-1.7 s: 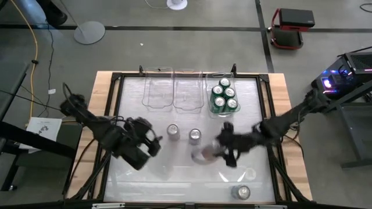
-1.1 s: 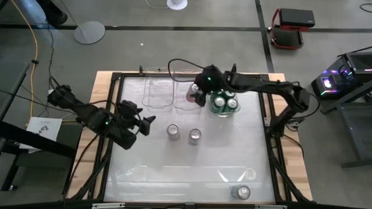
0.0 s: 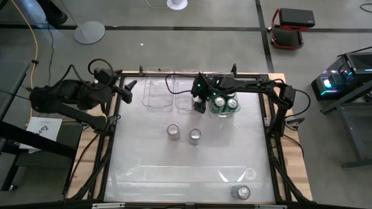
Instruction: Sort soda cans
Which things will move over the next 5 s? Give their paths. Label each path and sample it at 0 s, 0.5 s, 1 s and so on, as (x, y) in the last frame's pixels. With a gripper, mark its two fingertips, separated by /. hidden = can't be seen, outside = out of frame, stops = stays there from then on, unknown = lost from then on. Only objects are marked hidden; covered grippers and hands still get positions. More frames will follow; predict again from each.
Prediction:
green can: (218, 105) (218, 105) (218, 105) (217, 105) (215, 103) (213, 100) (212, 99) (213, 99) (215, 99) hidden (216, 99)
robot's left gripper: (123, 70)/(136, 80) (126, 73)/(138, 85) (127, 74)/(138, 86) (127, 73)/(138, 86) (128, 73)/(138, 86) (128, 73)/(138, 86) (128, 74)/(138, 86) (128, 73)/(138, 86) (132, 77)/(140, 90) (134, 78)/(142, 91) (123, 89)/(134, 98)
robot's right gripper: (193, 106)/(197, 96) (187, 98)/(191, 87) (208, 120)/(209, 116) (236, 122)/(236, 122) (224, 116)/(224, 116) (218, 113)/(218, 113) (213, 111)/(213, 111) (211, 111)/(211, 111) (205, 102)/(205, 102) (175, 115)/(175, 115) (173, 135)/(171, 122)

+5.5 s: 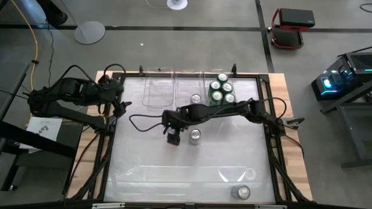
pinkish silver can: (173, 132) hidden hidden (182, 94) (182, 97) (181, 99) (185, 103) (185, 103) (184, 102) stops
robot's left gripper: (124, 88)/(131, 102) (125, 87)/(132, 102) (126, 87)/(132, 101) (126, 87)/(132, 101) (126, 87)/(133, 101) (126, 88)/(133, 101) (143, 108)/(145, 122) (155, 117)/(156, 129) (158, 109)/(161, 121) (160, 106)/(163, 118) (157, 103)/(161, 115)
robot's right gripper: (169, 136)/(173, 123) (170, 136)/(173, 124) (167, 122)/(171, 111) (178, 99)/(183, 90) (182, 108)/(187, 99) (178, 105)/(184, 95) (191, 102)/(199, 91) (189, 121)/(193, 117) (187, 110)/(187, 110) (184, 107)/(184, 107) (191, 101)/(191, 101)

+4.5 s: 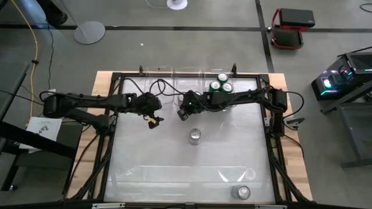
robot's left gripper: (160, 106)/(163, 118) (157, 103)/(161, 115) (155, 101)/(159, 113) (155, 101)/(159, 112) (155, 100)/(159, 111) (155, 99)/(159, 110) (155, 100)/(159, 110) (156, 102)/(159, 114) (156, 106)/(158, 118) (149, 115)/(151, 125) (149, 115)/(150, 126)
robot's right gripper: (184, 107)/(184, 107) (191, 101)/(191, 101) (238, 92)/(238, 92) (256, 105)/(256, 105) (238, 103)/(238, 103) (231, 101)/(231, 101) (238, 99)/(238, 99) (214, 107)/(214, 107) (177, 117)/(178, 115) (187, 122)/(192, 112) (194, 131)/(197, 119)

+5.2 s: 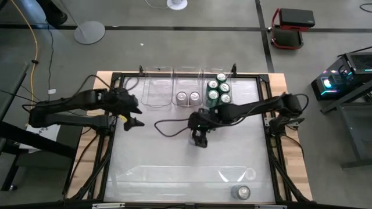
bluish silver can: (195, 136) (195, 136) (179, 135) (158, 91) (162, 94) (164, 98) stops
robot's left gripper: (143, 114)/(145, 125) (135, 104)/(138, 115) (128, 96)/(130, 108) (122, 85)/(127, 97) (123, 83)/(129, 95) (140, 101)/(142, 113) (138, 97)/(142, 109) (137, 96)/(141, 109) (137, 97)/(140, 109) (140, 95)/(143, 108) (135, 93)/(140, 105)
robot's right gripper: (193, 137)/(194, 124) (194, 143)/(194, 130) (180, 136)/(184, 125) (158, 87)/(167, 84) (161, 92)/(170, 88) (160, 100)/(168, 95) stops

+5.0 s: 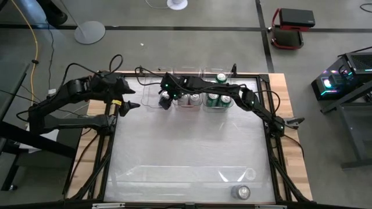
bluish silver can: (241, 192) (241, 192) (241, 192) (241, 192) (241, 192) hidden hidden (224, 183) (209, 159) (191, 128) (189, 126)
robot's left gripper: (136, 92)/(140, 104) (130, 93)/(134, 105) (125, 91)/(130, 102) (127, 86)/(132, 98) (127, 85)/(132, 98) (128, 87)/(132, 100) (128, 87)/(132, 100) (129, 88)/(132, 100) (130, 86)/(134, 99) (133, 86)/(137, 100) (135, 85)/(137, 99)
robot's right gripper: (162, 102)/(169, 94) (160, 99)/(168, 90) (165, 103)/(173, 92) (194, 140)/(203, 127) (219, 189)/(235, 184) (238, 197)/(254, 193) (236, 201)/(250, 193) (233, 197)/(244, 189) (201, 166)/(213, 162) (184, 131)/(196, 130) (184, 129)/(196, 128)

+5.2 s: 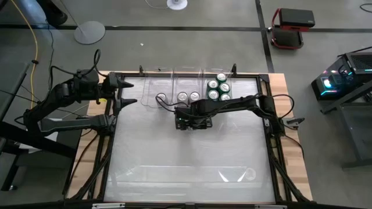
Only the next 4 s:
robot's left gripper: (135, 86)/(137, 99) (134, 86)/(137, 99) (134, 86)/(137, 99) (134, 86)/(137, 99) (134, 87)/(137, 100) (133, 89)/(136, 101) (145, 89)/(147, 103) (168, 104)/(172, 115) (180, 108)/(189, 116)
robot's right gripper: (184, 128)/(196, 128) (183, 128)/(194, 127) (182, 127)/(193, 124) (180, 125)/(191, 123) (179, 126)/(190, 123) (180, 126)/(192, 121) (198, 137)/(209, 126) (220, 129)/(230, 121) (227, 126)/(235, 117)

